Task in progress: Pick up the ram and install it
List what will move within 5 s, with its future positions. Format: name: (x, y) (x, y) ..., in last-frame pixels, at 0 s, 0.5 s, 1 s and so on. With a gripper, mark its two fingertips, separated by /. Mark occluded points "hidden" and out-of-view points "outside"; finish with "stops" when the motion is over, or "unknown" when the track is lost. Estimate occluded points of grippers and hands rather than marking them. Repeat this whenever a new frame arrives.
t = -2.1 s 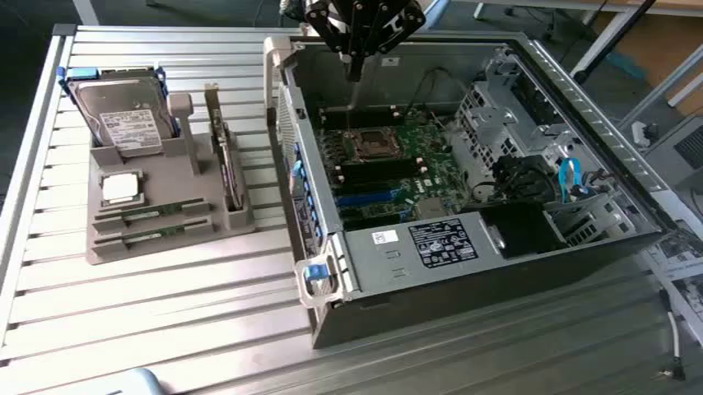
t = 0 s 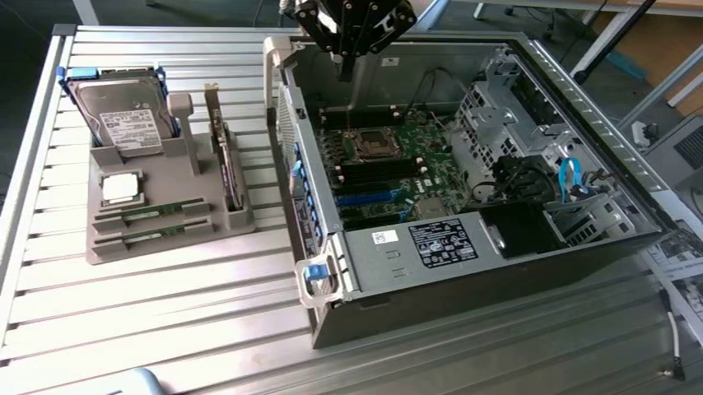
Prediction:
gripper: (344, 78)/(344, 78) (340, 78)/(340, 78) (338, 78)/(337, 78) (334, 78)/(334, 78) (330, 79)/(330, 79) (327, 79)/(327, 79) (322, 79)/(322, 79) (317, 80)/(317, 80) (313, 80)/(313, 80) stops

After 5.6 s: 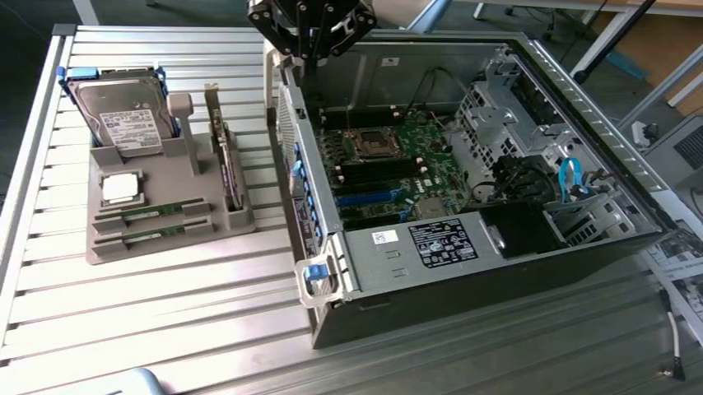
gripper: (308, 81)/(308, 81) (303, 81)/(303, 81) (294, 82)/(294, 82) (283, 82)/(283, 82) (275, 82)/(275, 82) (264, 83)/(264, 83) (253, 83)/(253, 83) (240, 83)/(240, 83) (227, 84)/(227, 84) (214, 84)/(213, 84) (199, 85)/(199, 85)

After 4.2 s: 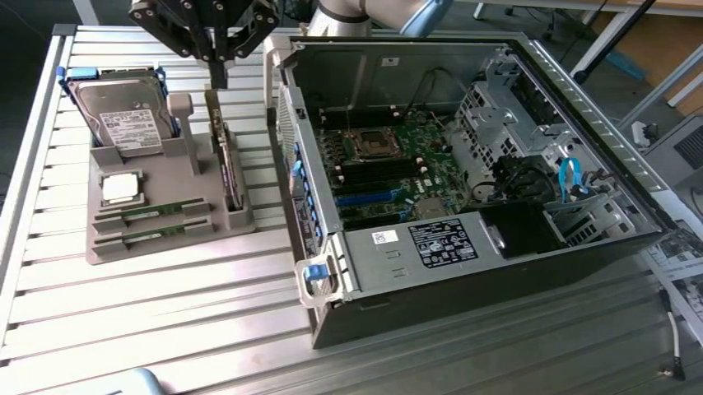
gripper: (222, 84)/(222, 84) (208, 84)/(208, 84) (193, 85)/(193, 85) (179, 85)/(179, 85) (163, 85)/(163, 85) (151, 86)/(151, 86) (138, 86)/(138, 86) (130, 86)/(130, 86) (129, 86)/(129, 86) (124, 87)/(124, 87) (120, 87)/(120, 87)

